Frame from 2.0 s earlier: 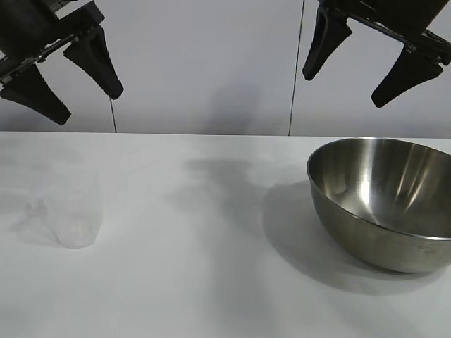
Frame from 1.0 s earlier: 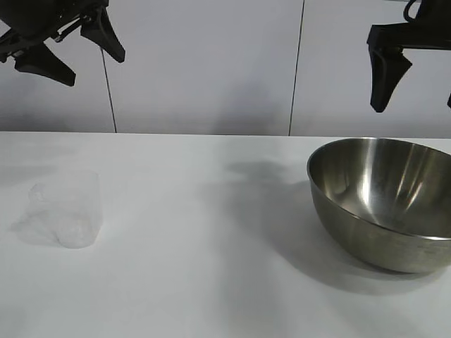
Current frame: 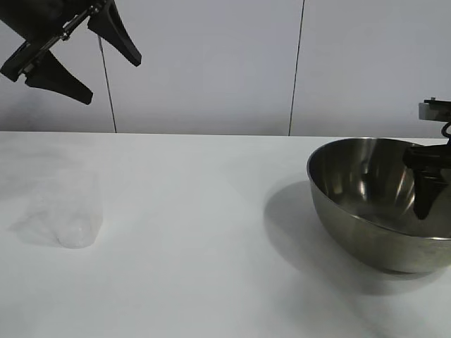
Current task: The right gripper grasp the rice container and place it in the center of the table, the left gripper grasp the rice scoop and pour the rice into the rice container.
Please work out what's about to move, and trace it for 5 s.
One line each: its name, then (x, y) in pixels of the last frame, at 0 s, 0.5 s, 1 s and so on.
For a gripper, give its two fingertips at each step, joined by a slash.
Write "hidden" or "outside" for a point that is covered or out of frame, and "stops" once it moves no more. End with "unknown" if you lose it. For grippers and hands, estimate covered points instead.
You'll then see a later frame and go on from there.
stainless steel bowl: (400, 204) (372, 197) (333, 192) (334, 193) (335, 193) (330, 191) (303, 184) (261, 193) (249, 210) (247, 215) (247, 215)
right gripper: (421, 218)/(450, 215) (438, 211)/(449, 215) (405, 185)/(416, 187) (389, 181)/(426, 194) (366, 202)/(413, 217) (383, 206)/(395, 209) (358, 201)/(368, 204) (322, 203)/(333, 205) (304, 210)/(332, 207) (299, 157)/(358, 163) (401, 62)/(450, 62)

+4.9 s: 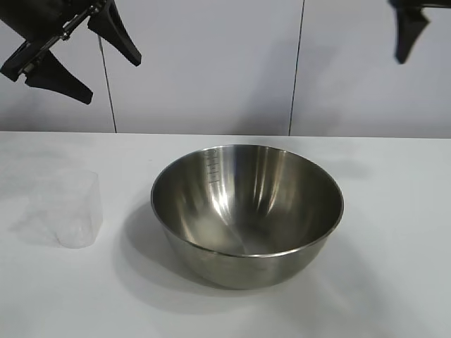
left gripper: (138, 63)/(89, 102) (137, 63)/(89, 101) (137, 63)/(89, 101) (138, 63)/(89, 101) (138, 63)/(89, 101) (138, 62)/(89, 99) (137, 60)/(89, 97) (137, 60)/(89, 97) (131, 49)/(86, 85) (100, 35)/(64, 64) (68, 20)/(42, 43)

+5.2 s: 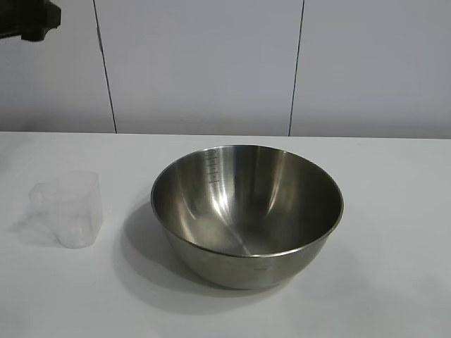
clear plastic rice scoop: (70, 208) (70, 208) (70, 208) (70, 208) (67, 206) (63, 203) (55, 192) (70, 161) (115, 99) (186, 109) (232, 127)
left gripper: (58, 15)/(35, 37) (6, 62)/(4, 94) outside (28, 222)/(0, 206) (36, 208)/(14, 196) (38, 186)/(33, 181) (31, 171)/(26, 165) (48, 136)/(44, 130) (100, 71)/(97, 63) (198, 79)/(201, 71) (257, 97)/(266, 89)

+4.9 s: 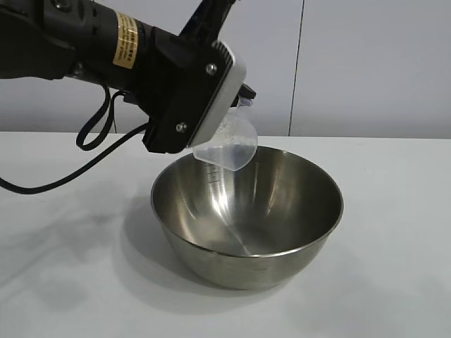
clear plastic rice scoop: (223, 134) (259, 106) (266, 101) (266, 103) (267, 105) (266, 106) (251, 103) (253, 104) (256, 108) (269, 98) hidden
left gripper: (247, 101)/(254, 94) (288, 83)/(300, 74) (300, 92)/(311, 84) (300, 100)/(312, 95) (302, 103)/(313, 98) (300, 104)/(311, 98) (284, 101)/(295, 96) (283, 93)/(294, 87) (287, 81)/(297, 74) (294, 56)/(303, 47) outside

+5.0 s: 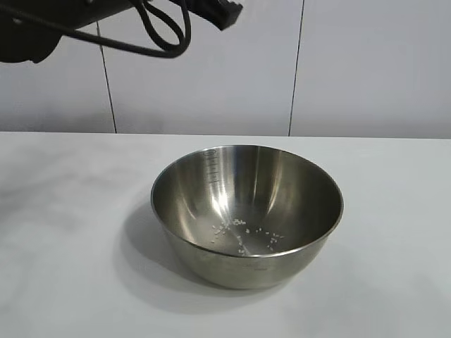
clear plastic rice scoop: hidden (98, 35) (73, 159) (92, 198) (94, 211) (108, 213) stops
left gripper: outside (68, 6)/(64, 5) (46, 141)/(41, 135) (69, 179)/(64, 173) (72, 193)/(67, 187) (80, 210)/(32, 194) (44, 198)/(0, 184) (31, 128)/(0, 113) outside outside outside

